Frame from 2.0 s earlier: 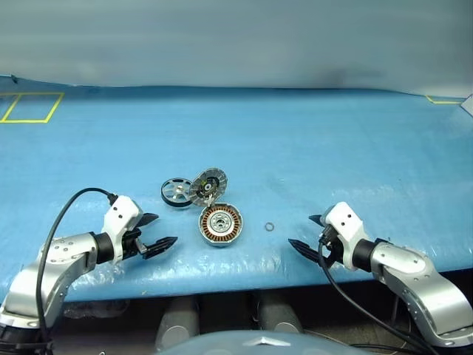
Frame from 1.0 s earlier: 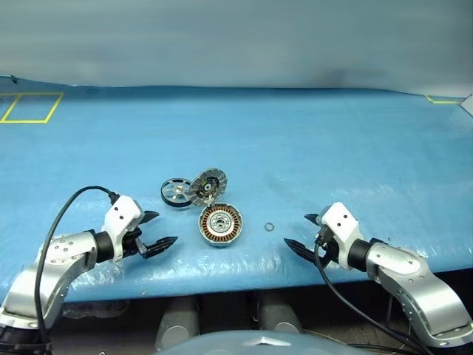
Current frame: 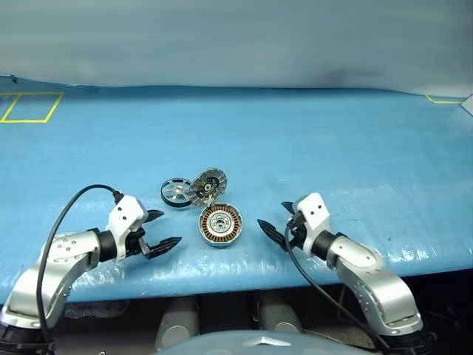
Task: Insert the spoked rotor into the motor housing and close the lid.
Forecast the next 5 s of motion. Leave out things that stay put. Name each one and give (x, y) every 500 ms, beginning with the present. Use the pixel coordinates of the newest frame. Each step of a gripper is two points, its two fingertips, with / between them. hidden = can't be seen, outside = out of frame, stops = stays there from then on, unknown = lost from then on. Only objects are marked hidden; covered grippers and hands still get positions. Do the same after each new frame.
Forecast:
small metal washer: hidden (269, 226) (268, 221) (258, 214) (235, 211) (219, 219) (218, 222) stops
right gripper: (281, 203)/(257, 219) (278, 211)/(260, 221) (271, 213)/(261, 219) (256, 207)/(249, 214) (234, 203)/(227, 210) (221, 211)/(214, 219) (219, 213)/(213, 220) (218, 215)/(212, 222) (218, 215)/(211, 223) (218, 212)/(210, 221) (220, 205)/(208, 218)

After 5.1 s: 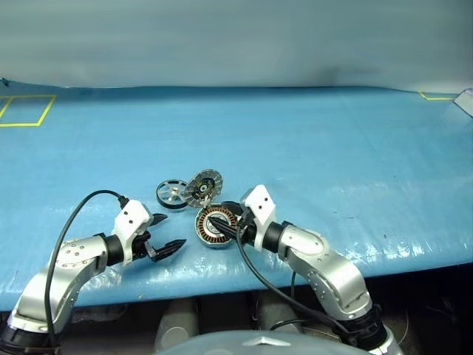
spoked rotor: (174, 194) (174, 194) (174, 194) (174, 194) (174, 194) (174, 193) (175, 192) (175, 193) (176, 193) (179, 191) (186, 185)
left gripper: (168, 216)/(187, 240) (168, 215)/(185, 240) (145, 167)/(154, 197) (165, 164)/(167, 187) (168, 166)/(169, 183) (174, 174)/(175, 188) (180, 182)/(180, 193) (180, 184)/(180, 195) (181, 186)/(180, 197) (183, 184)/(181, 195) (186, 176)/(186, 190)
right gripper: (220, 203)/(208, 217) (222, 212)/(221, 215) (250, 214)/(249, 217) (248, 218)/(247, 220) (244, 223)/(242, 225) (243, 225)/(241, 228) (242, 228)/(240, 231) (242, 227)/(240, 230) (242, 227)/(240, 229) (242, 225)/(240, 228) (241, 222)/(240, 225)

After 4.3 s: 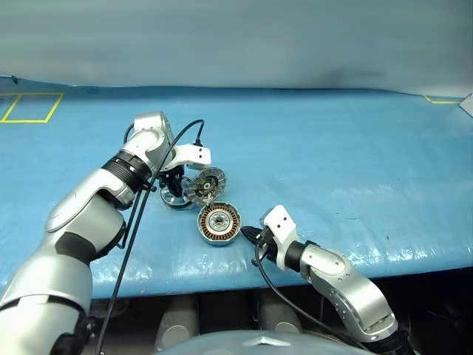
spoked rotor: (177, 193) (183, 187) (190, 181) (200, 182) (214, 201) (215, 213) (214, 217) (212, 219) (213, 220) (217, 221) (218, 221)
left gripper: (181, 187)/(180, 197) (185, 179)/(184, 192) (188, 171)/(189, 186) (196, 172)/(196, 189) (208, 191)/(212, 208) (209, 204)/(213, 219) (208, 209)/(213, 223) (207, 211)/(211, 226) (207, 212)/(209, 230) (214, 203)/(221, 234) (212, 199)/(225, 236)
right gripper: (242, 226)/(240, 229) (241, 223)/(240, 226) (241, 220)/(240, 223) (245, 214)/(243, 217) (251, 222)/(250, 225) (247, 228)/(246, 231) (246, 231)/(244, 234) (245, 233)/(244, 236) (244, 234)/(243, 237) (245, 235)/(244, 237) (260, 226)/(259, 229)

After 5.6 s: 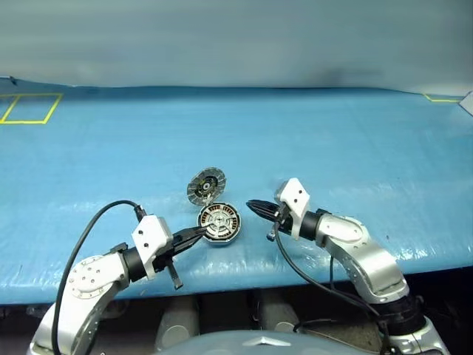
round metal motor lid: (206, 186) (205, 187) (203, 187) (200, 188) (200, 188) (200, 188) (200, 188) (200, 188) (203, 188) (205, 189) (210, 196)
left gripper: (205, 227)/(207, 230) (190, 239)/(192, 242) (191, 234)/(193, 237) (194, 231)/(196, 234) (194, 231)/(196, 234) (194, 231)/(196, 234) (190, 230)/(193, 233) (161, 206)/(164, 209) (162, 169)/(163, 172) (200, 168)/(201, 171) (212, 183)/(212, 186)
right gripper: (248, 200)/(246, 203) (211, 204)/(210, 207) (208, 209)/(206, 212) (207, 214)/(205, 217) (203, 218)/(202, 221) (200, 222)/(198, 225) (203, 222)/(201, 225) (238, 223)/(236, 225) (247, 234)/(246, 237) stops

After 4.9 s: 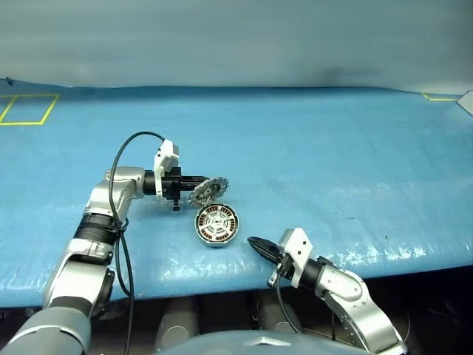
round metal motor lid: (208, 192) (217, 214) (218, 221) (219, 220) (218, 220) (218, 221) (216, 223) (214, 225) stops
left gripper: (209, 178)/(209, 182) (222, 200)/(223, 204) (221, 216)/(221, 220) (221, 206)/(221, 209) (207, 207)/(209, 210) (194, 223)/(196, 226) (192, 231)/(195, 234) (181, 222)/(184, 225) (179, 222)/(182, 225) (194, 220)/(197, 223) (197, 217)/(199, 220)
right gripper: (249, 237)/(248, 240) (248, 235)/(247, 238) (251, 235)/(250, 237) (270, 215)/(265, 220) (255, 189)/(239, 207) (219, 200)/(204, 229) (218, 205)/(205, 230) (215, 208)/(203, 232) stops

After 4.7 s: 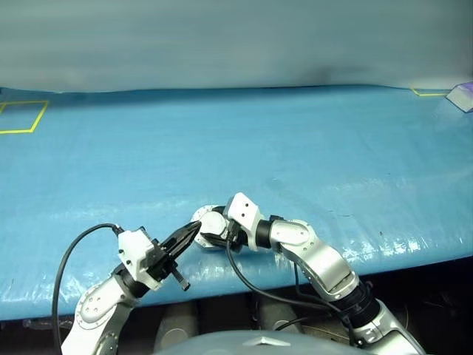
left gripper: (200, 220)/(202, 223) (195, 214)/(198, 217) (191, 209)/(194, 212) (195, 212)/(197, 215) (201, 215)/(202, 218) (202, 216)/(204, 219) (205, 214)/(206, 217) (204, 214)/(206, 217) (204, 215)/(205, 218) (203, 213)/(205, 216) (199, 202)/(200, 205)
right gripper: (212, 209)/(200, 234) (211, 209)/(200, 234) (211, 209)/(200, 234) (216, 209)/(202, 236) (222, 209)/(205, 240) (265, 216)/(245, 235) (227, 217)/(233, 229) (228, 222)/(235, 234) (226, 227)/(234, 240) (229, 234)/(234, 242) (233, 231)/(238, 239)

